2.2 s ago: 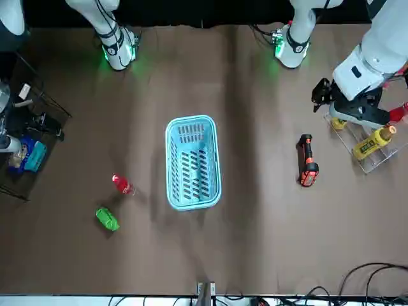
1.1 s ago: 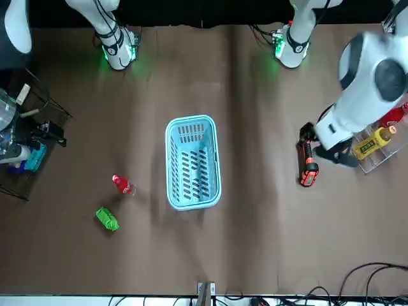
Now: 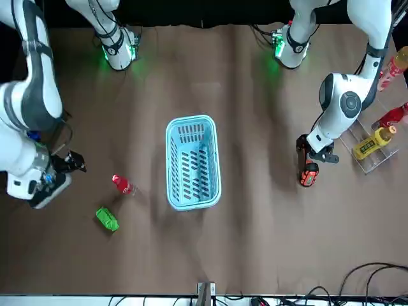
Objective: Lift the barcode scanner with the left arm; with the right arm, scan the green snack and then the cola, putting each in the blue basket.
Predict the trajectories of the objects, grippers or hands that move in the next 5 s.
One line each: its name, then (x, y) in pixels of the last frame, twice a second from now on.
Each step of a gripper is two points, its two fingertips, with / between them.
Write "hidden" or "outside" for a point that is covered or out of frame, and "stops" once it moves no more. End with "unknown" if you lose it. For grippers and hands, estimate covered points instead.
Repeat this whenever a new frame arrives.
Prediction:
black and orange barcode scanner: (308, 161) (308, 161) (308, 161) (308, 161) (309, 162) (309, 164) (309, 161) (309, 154) (305, 146) (293, 136) (283, 130)
green snack pack: (107, 219) (107, 219) (107, 219) (107, 219) (107, 220) (107, 221) (101, 216) (91, 207) (92, 193) (119, 172) (142, 164)
left gripper: (85, 170)/(72, 157) (92, 191)/(81, 179) (103, 202)/(93, 191) (109, 207)/(100, 196) (109, 212)/(101, 204) (109, 218)/(102, 211) (103, 214)/(97, 209) (93, 202)/(87, 197) (94, 187)/(87, 181) (121, 166)/(115, 161) (145, 158)/(139, 154)
right gripper: (298, 155)/(313, 152) (299, 158)/(313, 155) (302, 159)/(313, 157) (304, 159)/(312, 158) (304, 160)/(312, 159) (305, 160)/(313, 160) (304, 156)/(313, 156) (304, 148)/(313, 149) (300, 139)/(309, 141) (289, 129)/(297, 132) (280, 123)/(288, 126)

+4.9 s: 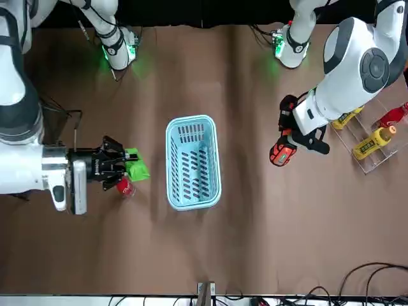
black and orange barcode scanner: (285, 132) (278, 126) (281, 123) (283, 131) (285, 141) (272, 137) (258, 129) (246, 127) (233, 137) (221, 147) (206, 141)
green snack pack: (136, 164) (161, 164) (165, 164) (173, 162) (182, 160) (185, 160) (184, 162) (182, 164) (180, 165) (177, 167) (177, 169)
left gripper: (138, 158)/(133, 154) (163, 157)/(158, 153) (167, 157)/(162, 154) (175, 156)/(170, 153) (184, 154)/(179, 151) (186, 154)/(181, 152) (186, 156)/(181, 153) (185, 159)/(180, 156) (183, 163)/(179, 161) (181, 167)/(178, 165) (180, 170)/(177, 169)
right gripper: (281, 125)/(289, 128) (275, 119)/(283, 122) (278, 119)/(284, 119) (280, 129)/(285, 128) (283, 141)/(286, 139) (270, 138)/(273, 136) (255, 130)/(258, 128) (243, 128)/(245, 126) (231, 137)/(233, 135) (219, 145)/(221, 143) (203, 139)/(206, 137)

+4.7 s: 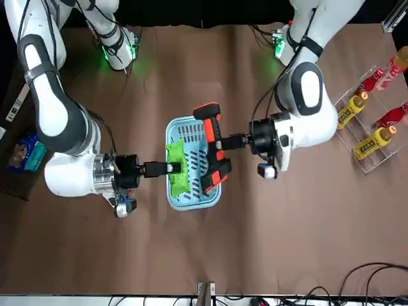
black and orange barcode scanner: (214, 147) (199, 136) (199, 135) (203, 137) (223, 139) (250, 148) (263, 156) (266, 155) (269, 154) stops
green snack pack: (177, 168) (176, 171) (173, 174) (160, 182) (167, 180) (183, 171) (186, 176) (188, 178) (190, 180) stops
left gripper: (181, 168)/(178, 166) (180, 172)/(176, 170) (177, 174)/(173, 173) (163, 183)/(160, 182) (172, 181)/(168, 179) (187, 172)/(184, 171) (190, 176)/(187, 175) (161, 184)/(160, 183) (132, 193)/(133, 190) (112, 196)/(116, 193) (113, 190)/(117, 186)
right gripper: (211, 145)/(214, 143) (197, 134)/(199, 132) (196, 133)/(199, 131) (201, 136)/(203, 134) (220, 138)/(224, 136) (246, 145)/(252, 143) (259, 150)/(266, 150) (262, 149)/(270, 150) (265, 149)/(273, 149) stops

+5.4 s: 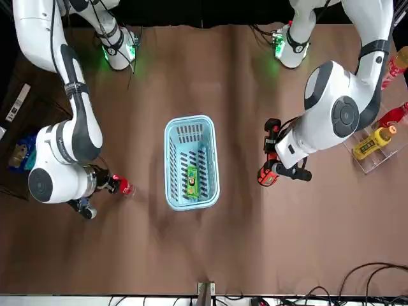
black and orange barcode scanner: (270, 153) (270, 153) (270, 153) (271, 153) (272, 154) (266, 151) (250, 141) (233, 129) (220, 125) (214, 133) (211, 139)
red cola bottle: (124, 185) (124, 185) (124, 185) (131, 183) (136, 179) (148, 166) (171, 150) (180, 146) stops
left gripper: (117, 186)/(120, 181) (118, 185)/(120, 180) (119, 183)/(121, 179) (124, 179)/(126, 175) (126, 173)/(129, 169) (132, 160)/(135, 156) (155, 144)/(158, 139) (163, 139)/(165, 134) stops
right gripper: (266, 147)/(274, 148) (266, 147)/(274, 148) (267, 147)/(274, 148) (268, 148)/(275, 148) (268, 148)/(276, 148) (262, 144)/(270, 145) (247, 133)/(255, 137) (232, 122)/(239, 126) (219, 119)/(226, 124) (213, 127)/(220, 132) (210, 133)/(217, 137)

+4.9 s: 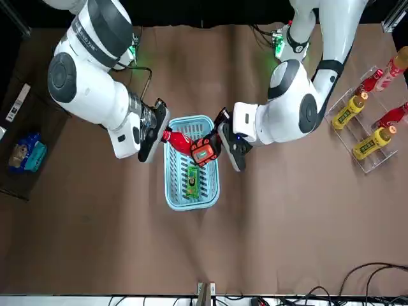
black and orange barcode scanner: (211, 140) (211, 136) (212, 133) (222, 133) (259, 147) (286, 163) (292, 177) (290, 178) (289, 180) (290, 182) (291, 184)
red cola bottle: (183, 144) (181, 145) (179, 146) (174, 151) (167, 157) (174, 152) (185, 142) (187, 145) stops
left gripper: (166, 138)/(168, 133) (164, 139)/(166, 134) (162, 141)/(164, 135) (157, 144)/(159, 139) (153, 150)/(156, 145) (167, 147)/(171, 143) (182, 140)/(187, 137) (183, 140)/(189, 137) (184, 140)/(191, 138) (182, 142)/(194, 139) (171, 147)/(182, 142)
right gripper: (210, 134)/(217, 138) (210, 130)/(217, 134) (210, 127)/(217, 129) (219, 127)/(227, 129) (256, 142)/(264, 143) (281, 159)/(289, 158) (287, 174)/(296, 173) (286, 175)/(294, 174) (286, 177)/(294, 176) (289, 181)/(297, 178) (297, 183)/(304, 176)

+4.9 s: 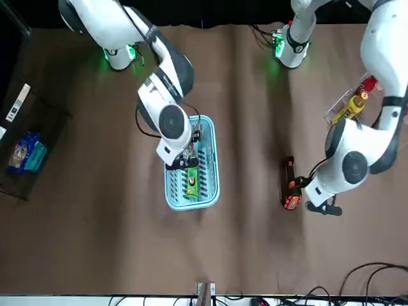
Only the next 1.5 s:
left gripper: (180, 143)/(196, 139) (144, 157)/(142, 149) (75, 157)/(61, 143) (45, 132)/(24, 113)
right gripper: (291, 184)/(299, 180) (314, 175)/(317, 163) (334, 132)/(342, 111) (332, 124)/(342, 104)

